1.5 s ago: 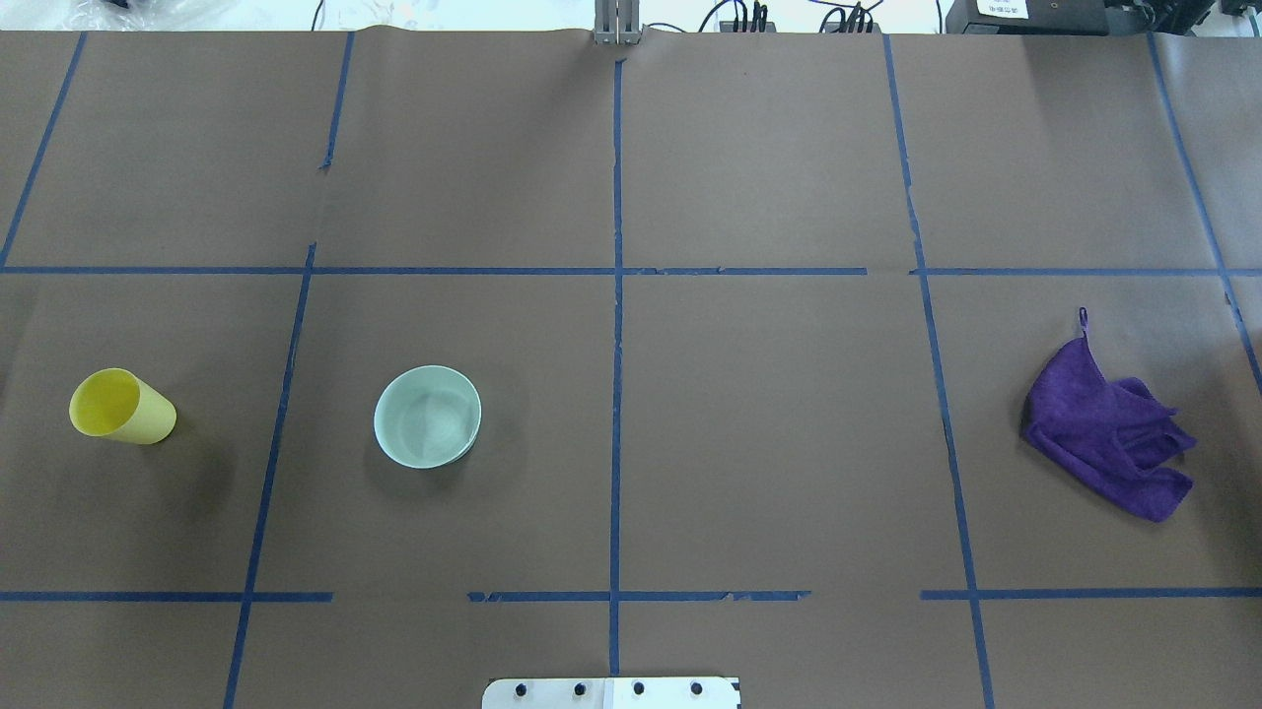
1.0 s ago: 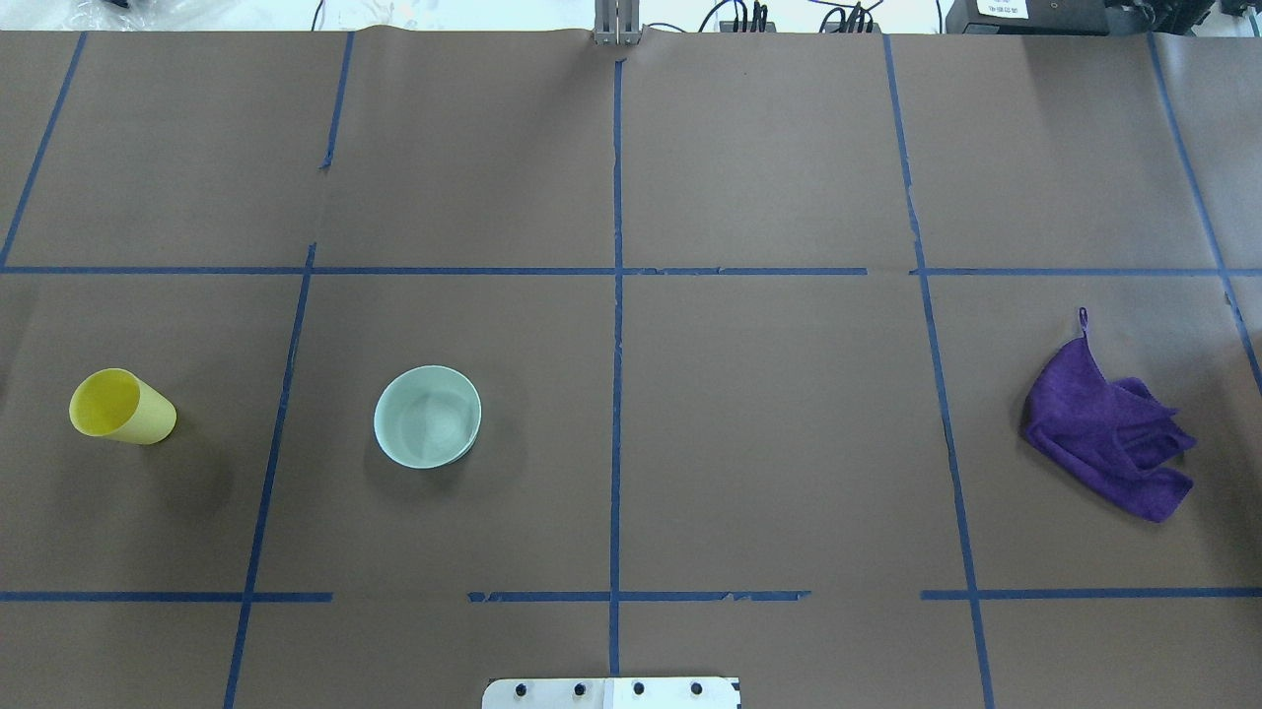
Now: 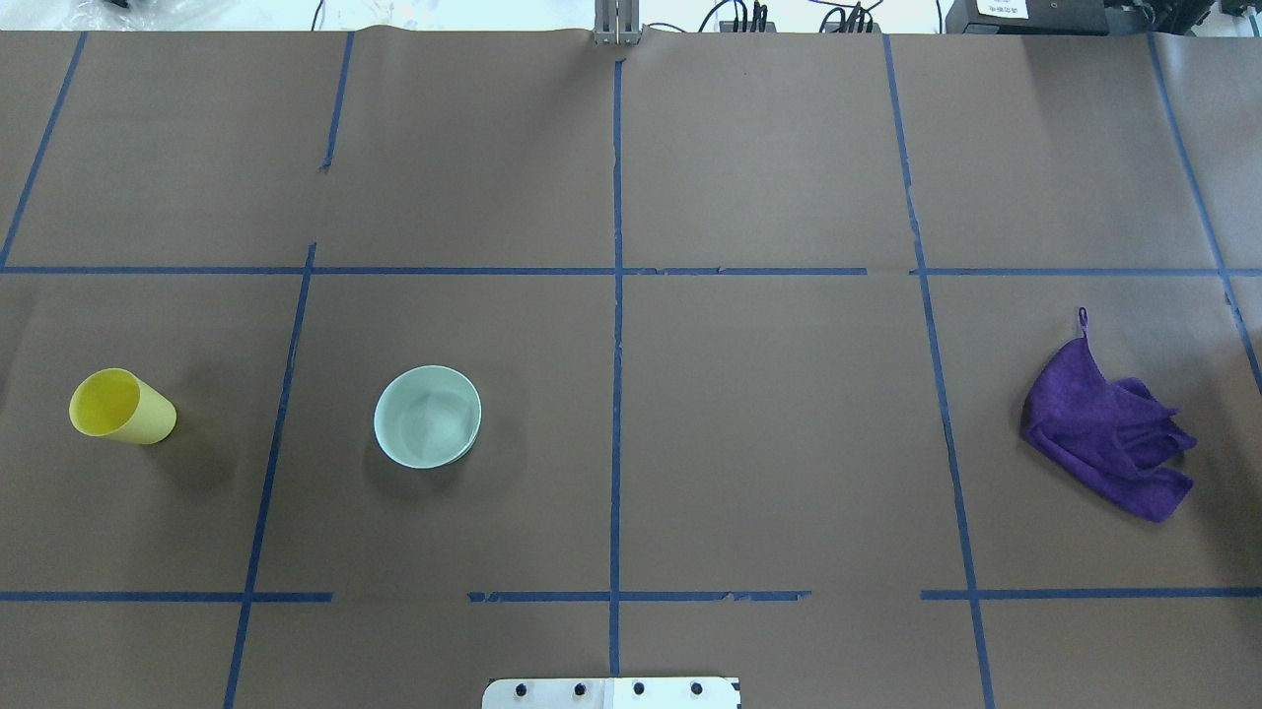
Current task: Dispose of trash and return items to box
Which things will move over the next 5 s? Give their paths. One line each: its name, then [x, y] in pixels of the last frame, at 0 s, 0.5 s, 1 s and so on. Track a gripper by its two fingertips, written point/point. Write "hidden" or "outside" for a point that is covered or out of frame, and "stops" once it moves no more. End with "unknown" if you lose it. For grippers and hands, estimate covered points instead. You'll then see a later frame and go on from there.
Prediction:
yellow plastic cup: [122, 406] [122, 406] [122, 406] [122, 406] [122, 406] [122, 405] [93, 368] [41, 327] hidden hidden hidden
robot's left gripper: outside outside/[17, 259] [15, 360]/[91, 351] [33, 394]/[108, 382] [47, 408]/[119, 399] [88, 405]/[99, 403] [79, 381]/[81, 381] outside/[1, 330] outside outside outside
robot's right gripper: outside outside outside outside outside outside outside outside [1194, 263]/outside [1085, 314]/[1160, 315] [1010, 364]/[1085, 354]

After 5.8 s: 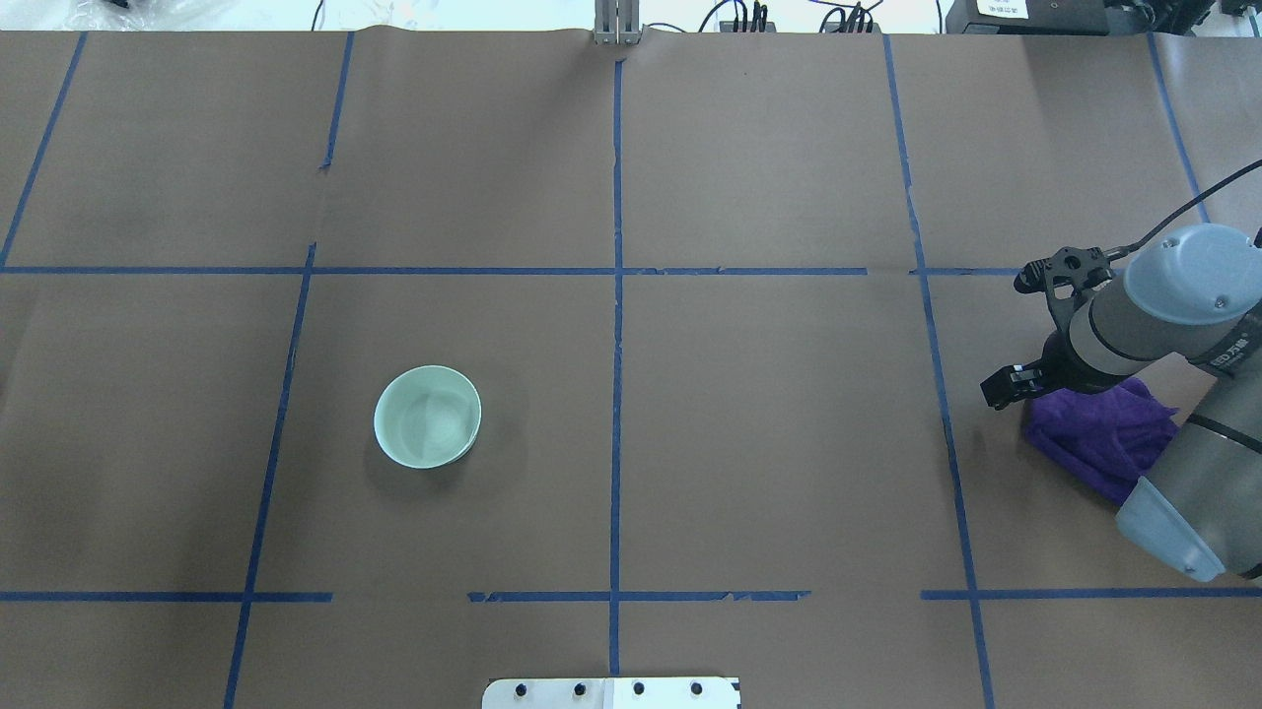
purple cloth: [1106, 429] [1106, 429] [1108, 429] [1101, 420] [1094, 363] [1131, 289] [1181, 260] [1207, 240] [1218, 234] [1219, 236] [1232, 255]
robot's right gripper: [986, 401]/[1058, 385] [999, 407]/[1066, 393] [1021, 409]/[1044, 405] [1046, 394]/[1049, 394] [1105, 322]/[1108, 321] [1186, 242]/[1188, 243] [1253, 205]/[1256, 206] outside outside outside outside

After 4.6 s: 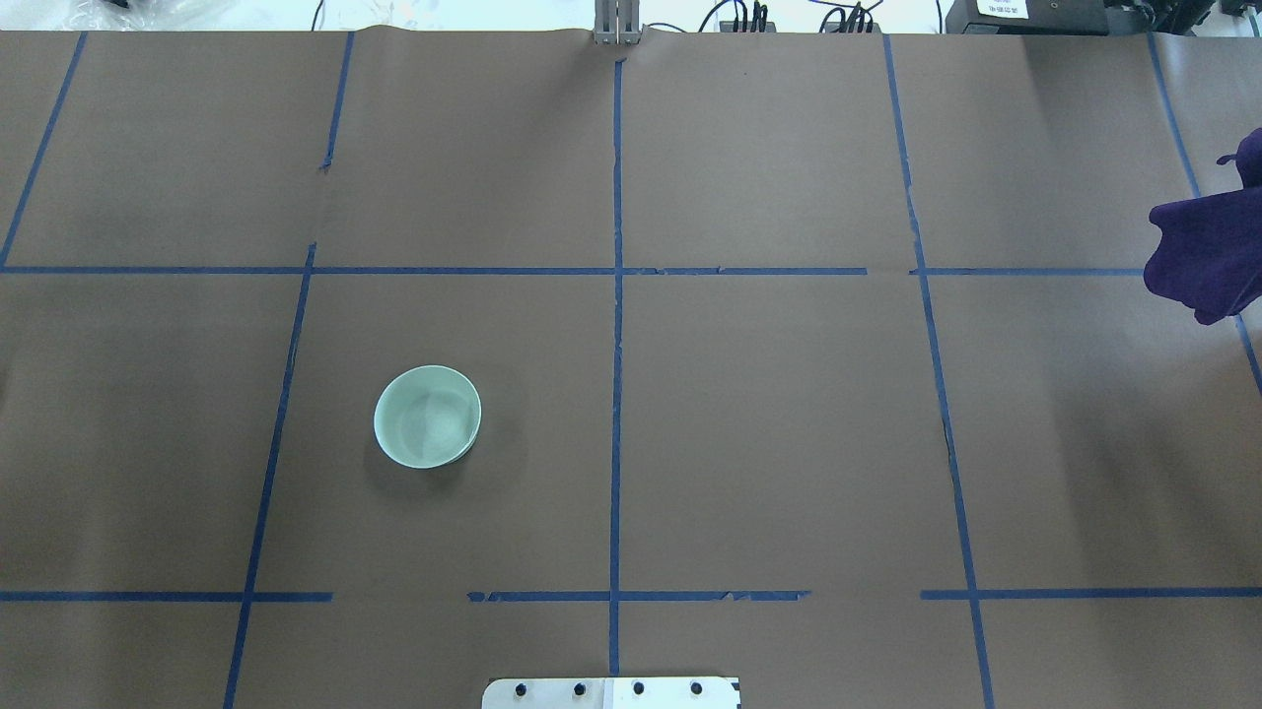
purple cloth: [1219, 236] [1234, 258] hidden hidden hidden hidden hidden hidden hidden hidden hidden
pale green bowl: [428, 416] [428, 416] [428, 416] [428, 416] [428, 416] [428, 416] [428, 416] [428, 416] [428, 416] [424, 410] [399, 378]
robot's left gripper: outside outside outside outside [129, 296]/[204, 285] [198, 329]/[272, 315] [256, 383]/[329, 366] [333, 415]/[404, 397] [349, 439]/[412, 422] [380, 438]/[395, 434] [377, 427]/[379, 426]

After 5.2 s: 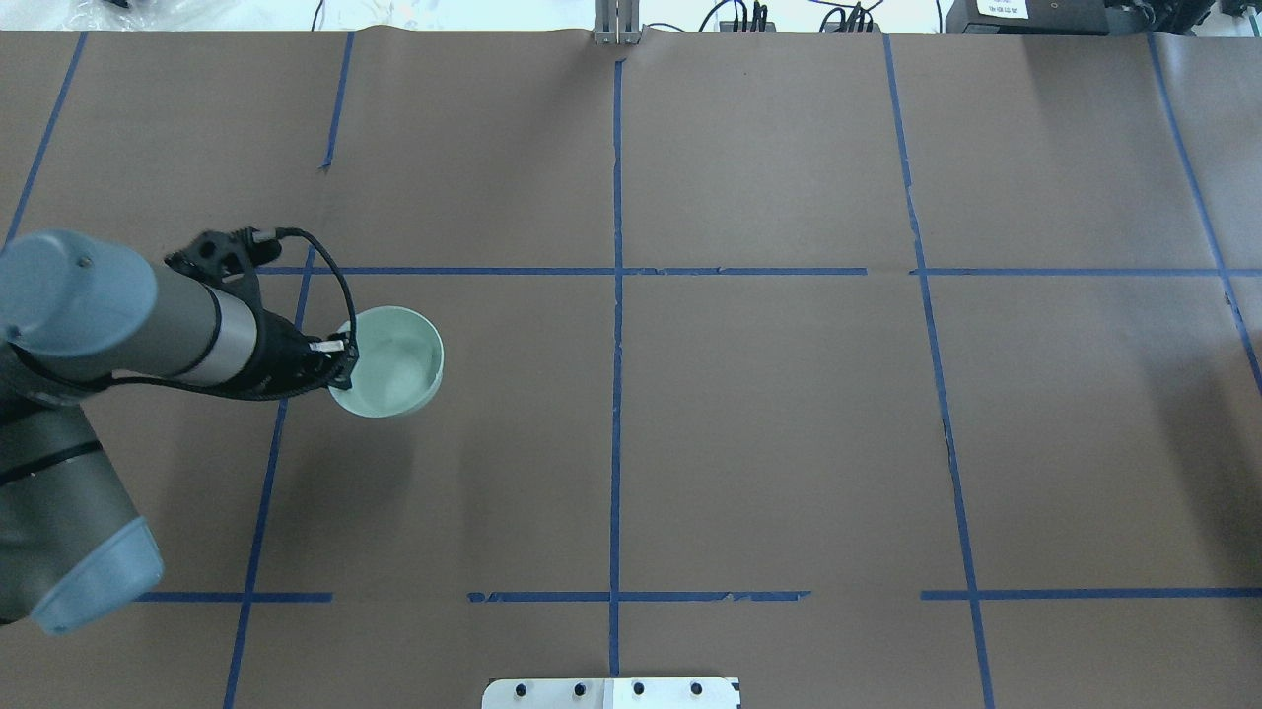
pale green bowl: [387, 362] [288, 273] hidden hidden hidden hidden hidden hidden hidden hidden hidden
robot's left gripper: [345, 384]/[346, 384] [242, 287]/[245, 286] [42, 224]/[45, 223] outside outside outside outside outside outside outside outside

